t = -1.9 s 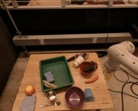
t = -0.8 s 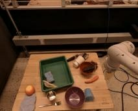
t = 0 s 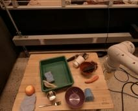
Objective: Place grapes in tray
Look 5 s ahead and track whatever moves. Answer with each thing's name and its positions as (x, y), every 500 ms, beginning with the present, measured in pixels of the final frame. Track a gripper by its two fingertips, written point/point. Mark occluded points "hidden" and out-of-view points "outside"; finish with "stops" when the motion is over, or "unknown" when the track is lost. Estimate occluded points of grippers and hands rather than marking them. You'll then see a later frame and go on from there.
robot's right gripper: (106, 79)/(103, 66) (106, 77)/(102, 65) (103, 70)/(96, 59) (102, 67)/(94, 57) (102, 67)/(94, 57) (102, 68)/(94, 58) (102, 69)/(94, 59) (101, 70)/(94, 60) (101, 70)/(94, 60) (100, 70)/(94, 60) (99, 69)/(94, 60)

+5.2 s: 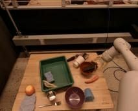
bunch of dark red grapes: (94, 66) (94, 66) (94, 66) (94, 66) (94, 66) (94, 66) (94, 65) (94, 65) (94, 64) (95, 61) (96, 58)
robot's right gripper: (99, 69)/(94, 60) (98, 69)/(93, 59) (97, 69)/(92, 60) (96, 70)/(91, 61) (96, 71)/(91, 62) (96, 71)/(91, 63) (96, 71)/(92, 63) (95, 68)/(93, 65) (95, 66)/(94, 66) (95, 64)/(95, 63) (97, 57)/(97, 56)

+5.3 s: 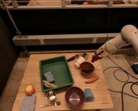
bunch of dark red grapes: (97, 57) (90, 54) (81, 52) (71, 51) (64, 54) (62, 62) (62, 67) (61, 68) (61, 70) (61, 75) (63, 79)
robot's right gripper: (98, 55)/(97, 54) (93, 52)/(92, 51) (80, 50)/(80, 49) (69, 48)/(69, 47) (65, 50)/(65, 50) (64, 59)/(63, 58) (63, 65)/(62, 65) (62, 66)/(60, 65) (64, 69)/(56, 63) (66, 71)/(53, 62) (66, 71)/(53, 62)

